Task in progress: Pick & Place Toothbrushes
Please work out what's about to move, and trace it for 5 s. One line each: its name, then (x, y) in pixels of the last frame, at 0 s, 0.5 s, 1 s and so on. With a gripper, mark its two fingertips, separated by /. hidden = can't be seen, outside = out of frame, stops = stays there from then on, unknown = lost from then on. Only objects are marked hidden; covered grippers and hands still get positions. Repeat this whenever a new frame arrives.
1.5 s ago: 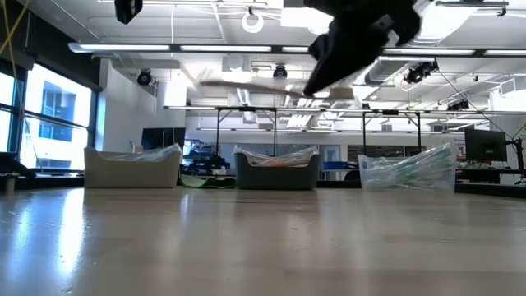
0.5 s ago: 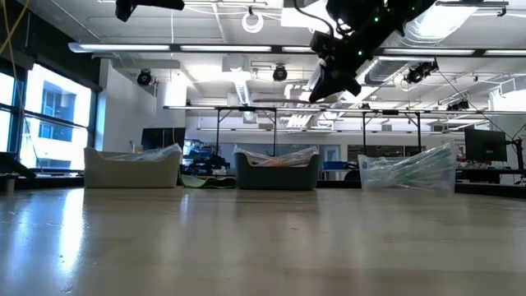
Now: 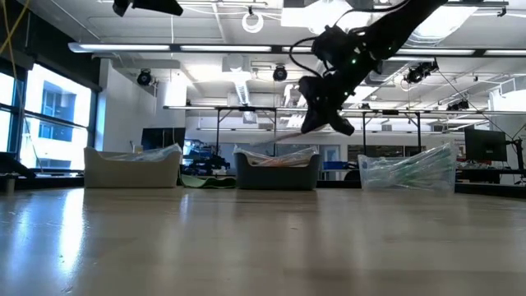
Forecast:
wrapped orange toothbrush: (288, 136) (282, 138) (276, 140) (277, 148) (279, 156) stops
robot's left gripper: (183, 13)/(183, 13) (183, 14)/(183, 14) (183, 14)/(183, 14) (183, 14)/(183, 14) (183, 14)/(183, 14) (183, 14)/(183, 14) (183, 14)/(183, 14) (186, 8)/(186, 8) outside outside outside
robot's right gripper: (303, 130)/(303, 130) (295, 140)/(295, 140) (292, 144)/(292, 144) (292, 141)/(291, 139) (294, 143)/(291, 137) (291, 125)/(291, 120) (279, 104)/(279, 104) (267, 97)/(267, 97) (271, 54)/(271, 54) outside outside

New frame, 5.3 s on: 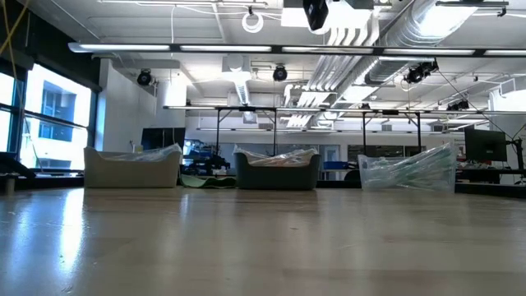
robot's left gripper: outside outside outside outside outside outside outside (113, 22)/(113, 22) (116, 56)/(116, 56) (118, 66)/(118, 66) (118, 68)/(118, 68)

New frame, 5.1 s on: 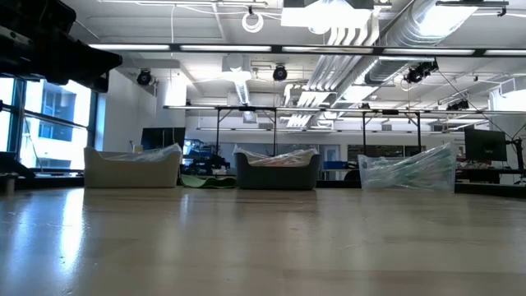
robot's right gripper: outside outside (426, 23)/(426, 24) (411, 65)/(411, 65) (410, 79)/(409, 79) stops

